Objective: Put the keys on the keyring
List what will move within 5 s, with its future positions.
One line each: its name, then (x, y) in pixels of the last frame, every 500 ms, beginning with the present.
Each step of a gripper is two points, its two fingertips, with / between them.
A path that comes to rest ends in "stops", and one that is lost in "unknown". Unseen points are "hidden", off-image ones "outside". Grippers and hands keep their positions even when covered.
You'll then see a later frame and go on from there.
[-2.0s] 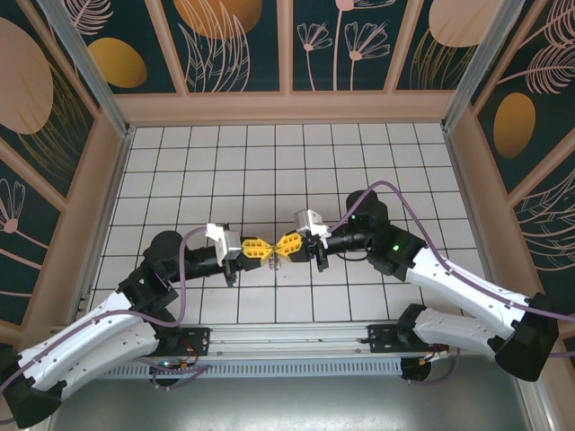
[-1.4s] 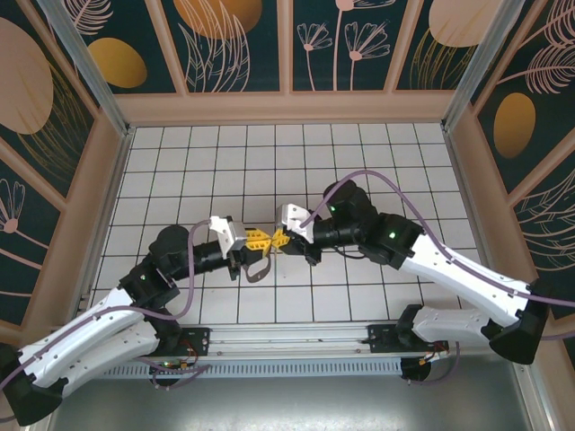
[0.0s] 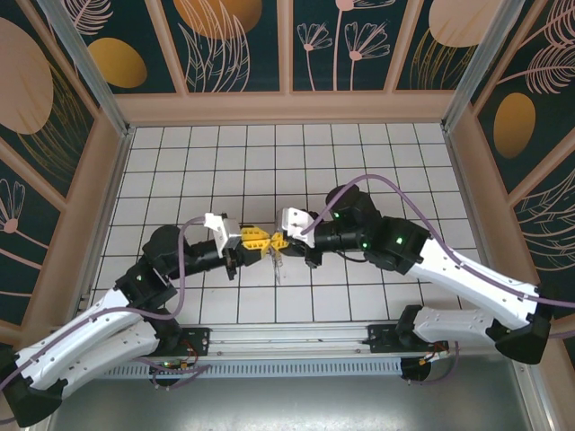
robot's left gripper: (270, 237)/(272, 242) (274, 241)/(274, 241) (273, 245)/(273, 245) (273, 247)/(273, 247) (275, 245)/(275, 245) (271, 245)/(271, 245) stops
robot's right gripper: (273, 244)/(273, 244) (278, 242)/(278, 242) (276, 250)/(276, 245) (276, 249)/(276, 249) (278, 246)/(278, 246) (281, 250)/(282, 239) (280, 249)/(280, 239) (279, 248)/(279, 248) (277, 248)/(277, 248) (283, 256)/(283, 246) (286, 263)/(286, 244)

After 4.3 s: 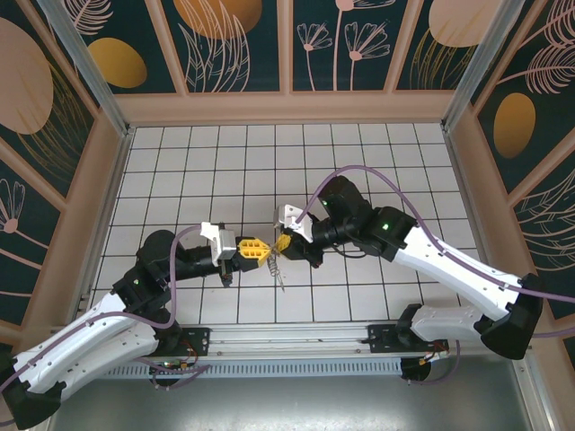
robot's left gripper: (270, 250)/(270, 250) (270, 250)/(270, 250) (270, 249)/(270, 249) (270, 249)/(270, 249) (271, 251)/(271, 251) (270, 250)/(270, 250) (270, 251)/(270, 251) (271, 251)/(271, 251) (271, 238)/(273, 243) (277, 244)/(277, 244) (274, 249)/(274, 249)
robot's right gripper: (277, 250)/(277, 249) (290, 264)/(291, 246) (279, 263)/(278, 249) (276, 255)/(276, 255) (272, 257)/(272, 257) (285, 261)/(285, 247) (277, 255)/(277, 244) (274, 253)/(274, 252) (277, 243)/(277, 243) (281, 246)/(281, 246) (280, 257)/(280, 250)

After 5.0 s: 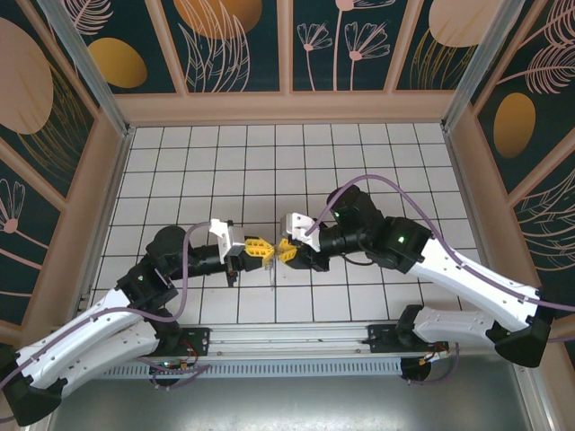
metal keyring plate with rings: (271, 269) (261, 274) (270, 272) (273, 276) (271, 275) (268, 274) (268, 274) (269, 273) (270, 273) (264, 271) (269, 273)

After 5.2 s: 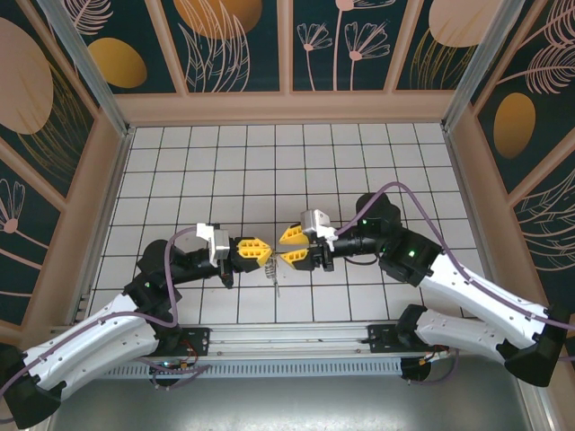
metal keyring plate with rings: (272, 274) (272, 275) (271, 270) (271, 265) (272, 268) (273, 268) (272, 264) (270, 260) (274, 271) (278, 271) (276, 266)
small yellow-headed key: (274, 259) (273, 258) (272, 251) (272, 246) (273, 251) (274, 254) (275, 252) (277, 251) (280, 258) (278, 257) (273, 254)
robot's left gripper: (271, 249)/(271, 249) (272, 249)/(272, 249) (271, 247)/(271, 247) (273, 235)/(274, 239) (273, 246)/(273, 246) (269, 249)/(269, 249) (268, 247)/(268, 247) (273, 240)/(274, 244) (273, 246)/(273, 246) (270, 246)/(270, 246) (268, 246)/(268, 246)
robot's right gripper: (282, 256)/(281, 243) (275, 259)/(273, 244) (272, 250)/(272, 250) (273, 240)/(273, 240) (275, 248)/(275, 248) (273, 253)/(273, 249) (272, 248)/(272, 247) (274, 242)/(274, 242) (278, 248)/(278, 248) stops

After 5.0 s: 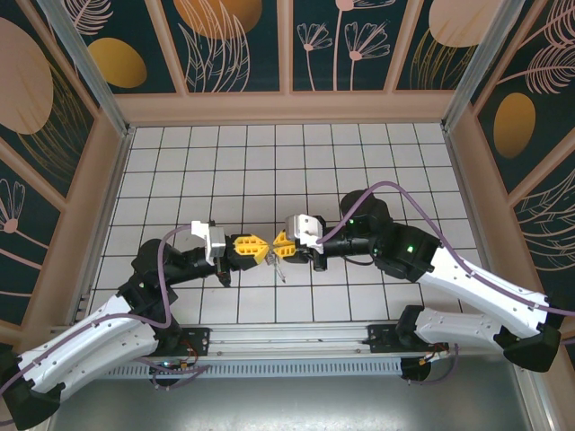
metal keyring plate with rings: (276, 266) (270, 267) (273, 266) (277, 267) (278, 264) (276, 266) (275, 267) (273, 267) (271, 266) (260, 270) (269, 271)

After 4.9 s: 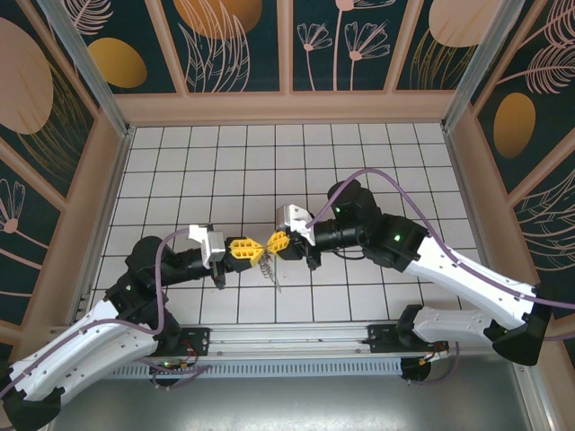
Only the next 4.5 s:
metal keyring plate with rings: (269, 270) (271, 272) (265, 271) (266, 271) (266, 271) (266, 251) (267, 242) (280, 235) (279, 242) (279, 242)
small yellow-headed key: (271, 258) (273, 259) (271, 256) (270, 257) (269, 258) (267, 238) (266, 230) (284, 214) (295, 224) (298, 224)
robot's left gripper: (263, 249)/(263, 249) (266, 253)/(266, 253) (263, 252)/(263, 252) (262, 253)/(262, 253) (262, 247)/(262, 247) (261, 227)/(261, 227) (262, 221)/(262, 221) (280, 208)/(280, 208) (292, 209)/(293, 210) (280, 193)/(300, 202)
robot's right gripper: (269, 247)/(269, 247) (268, 249)/(268, 249) (271, 249)/(271, 249) (274, 250)/(274, 234) (278, 256)/(279, 237) (275, 250)/(279, 226) (277, 229)/(289, 204) (303, 203)/(327, 179) (314, 201)/(341, 178) (326, 201)/(355, 181)

